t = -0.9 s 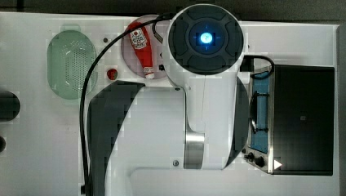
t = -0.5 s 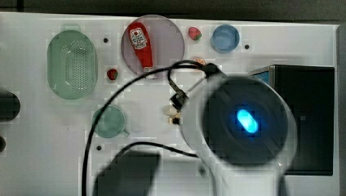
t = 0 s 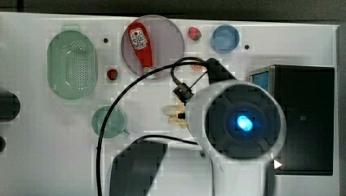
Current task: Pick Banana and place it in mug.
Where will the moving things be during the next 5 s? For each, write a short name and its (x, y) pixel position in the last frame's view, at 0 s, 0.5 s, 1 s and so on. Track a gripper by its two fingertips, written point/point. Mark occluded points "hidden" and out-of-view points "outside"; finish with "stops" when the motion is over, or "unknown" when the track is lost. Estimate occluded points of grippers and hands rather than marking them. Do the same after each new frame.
peeled yellow banana: (177, 113) hidden hidden hidden (177, 113) (174, 107) (180, 108) hidden (184, 106) stops
gripper: (213, 125)/(186, 99) (193, 129)/(168, 121) (193, 114)/(169, 114) (197, 113)/(175, 117) (192, 126)/(175, 129) (187, 117)/(178, 119) (192, 114)/(180, 117) (194, 117)/(179, 119) (146, 124)/(131, 126) (117, 126)/(104, 127) (112, 118)/(99, 118)

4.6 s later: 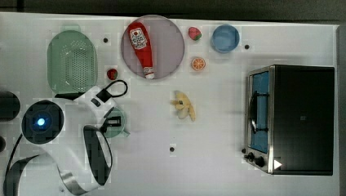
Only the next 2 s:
gripper: (111, 123)/(98, 124) (114, 120)/(101, 121) (121, 136)/(103, 136) (123, 119)/(97, 118) (158, 114)/(125, 106)

